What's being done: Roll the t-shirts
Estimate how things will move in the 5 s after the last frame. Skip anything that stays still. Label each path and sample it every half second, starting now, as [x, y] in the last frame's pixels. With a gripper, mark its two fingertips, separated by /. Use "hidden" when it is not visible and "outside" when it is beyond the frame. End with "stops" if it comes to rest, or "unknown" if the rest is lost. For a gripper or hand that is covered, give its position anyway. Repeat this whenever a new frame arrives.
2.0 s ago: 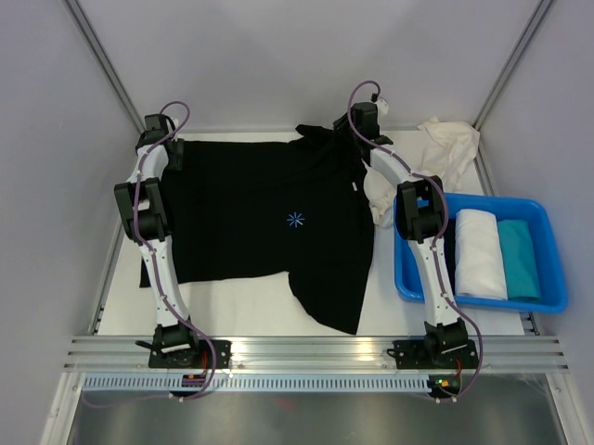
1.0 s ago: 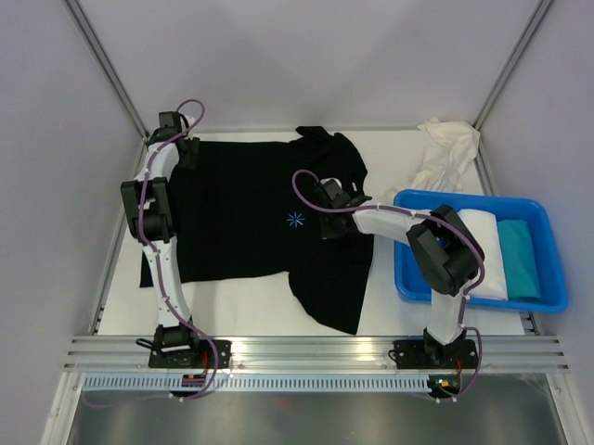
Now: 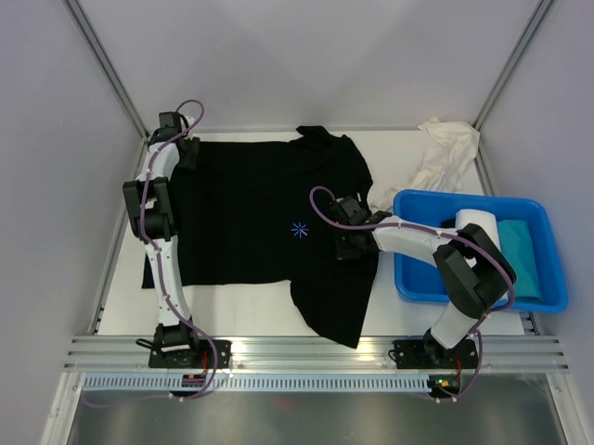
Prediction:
black t-shirt: [273, 222] [273, 222] [273, 222] [273, 222] [273, 222] [273, 221] [272, 219] [270, 207] [265, 195] [265, 192] [265, 189]
robot's left gripper: [173, 164]/[192, 167] [180, 161]/[203, 170] [163, 225]/[182, 239] [151, 273]/[165, 290] [144, 275]/[156, 294] [142, 271]/[153, 287] [155, 273]/[155, 273] [152, 256]/[152, 256] [152, 229]/[152, 229] [153, 213]/[153, 213] [157, 209]/[157, 209]
robot's right gripper: [339, 257]/[339, 257] [335, 238]/[351, 235] [351, 265]/[368, 261] [357, 297]/[372, 295] [355, 311]/[374, 308] [350, 309]/[357, 309] [355, 296]/[355, 296] [353, 255]/[353, 255] [352, 204]/[352, 204] [350, 188]/[350, 188] [351, 181]/[351, 181]

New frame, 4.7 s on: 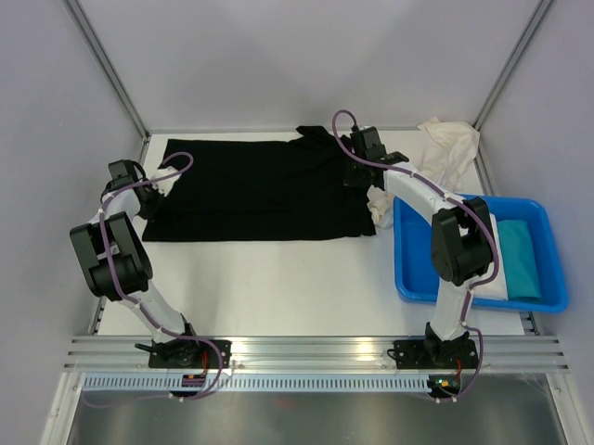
black t-shirt: [265, 190] [265, 189] [265, 187] [265, 186] [265, 186] [265, 186] [265, 186] [262, 188] [260, 205] [259, 226] [259, 237]
robot's left gripper: [154, 212]/[154, 212] [159, 207]/[159, 207] [161, 199]/[161, 199] [162, 196]/[163, 196] [141, 179]/[155, 184] [147, 222]/[158, 233] [152, 225]/[155, 228] [140, 227]/[140, 227] [135, 243]/[135, 243] [122, 270]/[122, 270] [118, 265]/[128, 279]
robot's right gripper: [349, 181]/[349, 181] [353, 182]/[353, 182] [354, 182]/[354, 182] [354, 182]/[354, 182] [355, 173]/[367, 173] [365, 217]/[377, 217] [362, 221]/[372, 220] [369, 226]/[369, 226] [369, 246]/[369, 246] [372, 273]/[372, 273] [366, 283]/[376, 283]

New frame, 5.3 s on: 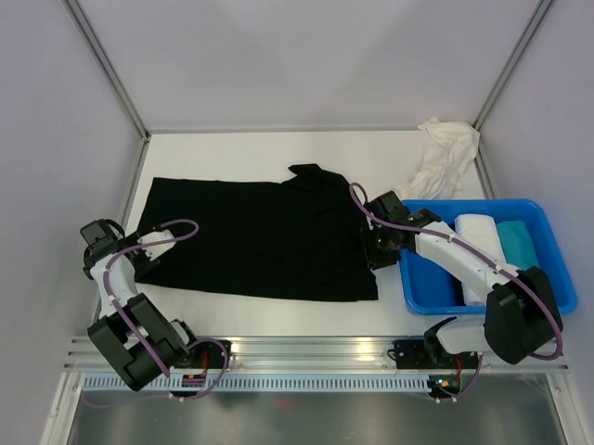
robot's left gripper: [125, 256]/[135, 270] [204, 232]/[209, 245] [293, 264]/[288, 279] [310, 280]/[302, 293] [311, 281]/[306, 289] [313, 279]/[311, 283] [311, 279]/[311, 279] [299, 266]/[299, 266] [288, 275]/[288, 275] [286, 277]/[286, 277] [289, 262]/[281, 271]
robot's right gripper: [364, 269]/[371, 268] [357, 255]/[364, 255] [355, 247]/[363, 247] [359, 245]/[369, 245] [358, 251]/[368, 250] [357, 257]/[367, 256] [362, 257]/[362, 257] [362, 254]/[362, 254] [353, 266]/[353, 266] [353, 270]/[358, 270] [345, 255]/[353, 255]

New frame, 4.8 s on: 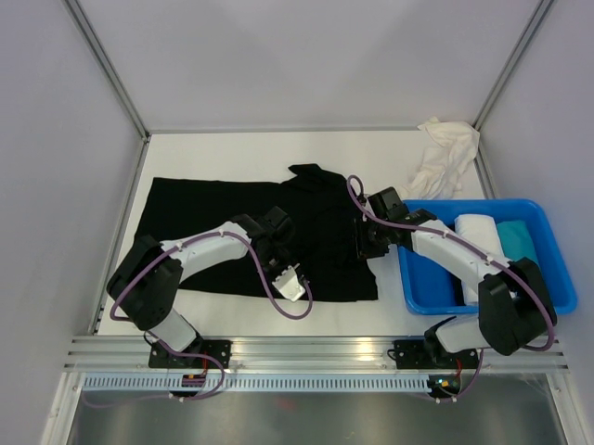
robot's left gripper: [290, 273]/[282, 281] [291, 246]/[284, 255] [288, 250]/[288, 250] [284, 251]/[284, 251] [286, 238]/[281, 246] [273, 214]/[271, 224] [208, 226]/[214, 235] [143, 254]/[159, 256] [118, 283]/[135, 279] [118, 285]/[134, 280] [111, 273]/[129, 268]
robot's right gripper: [349, 257]/[357, 257] [342, 254]/[350, 254] [351, 250]/[351, 250] [354, 247]/[354, 247] [357, 237]/[362, 238] [344, 238]/[344, 238] [349, 260]/[349, 260] [364, 257]/[374, 256] [365, 271]/[378, 270] [362, 280]/[376, 279] [364, 288]/[377, 286]

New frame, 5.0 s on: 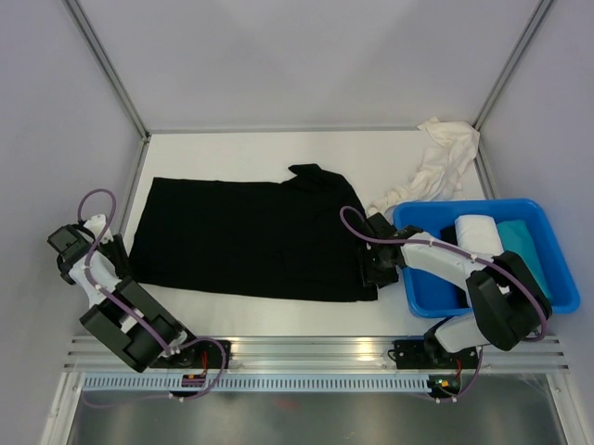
black t-shirt: [259, 237] [259, 239] [258, 247] [257, 255] [257, 260] [257, 260] [257, 260] [257, 260] [257, 261] [257, 265] [256, 270]
robot's left gripper: [111, 273]/[129, 267] [120, 282]/[132, 277] [127, 280]/[127, 280] [123, 300]/[123, 300] [107, 293]/[128, 292] [147, 230]/[166, 232] [139, 204]/[162, 202] [151, 203]/[161, 201] [159, 205]/[159, 205] [153, 203]/[153, 203] [147, 210]/[147, 210]
robot's right gripper: [364, 288]/[377, 286] [366, 287]/[368, 287] [366, 287]/[366, 287] [375, 294]/[375, 294] [361, 272]/[376, 271] [298, 180]/[313, 176] [292, 192]/[309, 184] [299, 184]/[301, 184] [305, 183]/[305, 183] [343, 205]/[343, 205] [346, 214]/[346, 214]

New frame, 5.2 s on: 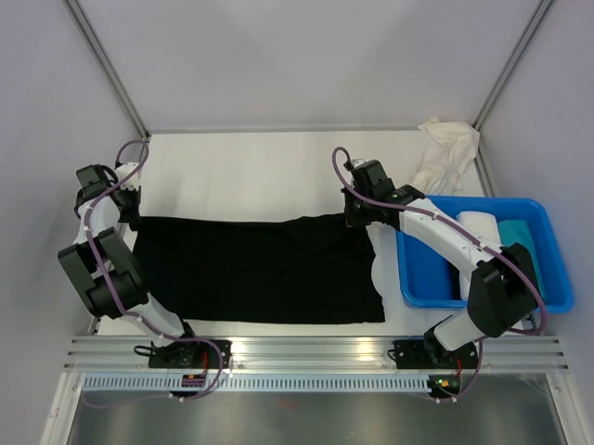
robot's left gripper: [139, 216]/[139, 216] [138, 230]/[138, 230] [139, 243]/[139, 243] [140, 253]/[140, 253] [128, 246]/[145, 250] [219, 232]/[228, 245] [311, 286]/[307, 303] [312, 285]/[309, 299] [311, 293]/[311, 293] [299, 278]/[299, 278] [293, 288]/[293, 288]
robot's right gripper: [345, 221]/[345, 221] [346, 239]/[346, 239] [350, 259]/[350, 259] [349, 265]/[349, 265] [347, 268]/[347, 268] [345, 268]/[345, 268] [346, 269]/[346, 269] [347, 269]/[347, 269] [347, 269]/[347, 269] [348, 273]/[348, 273] [352, 284]/[364, 284]

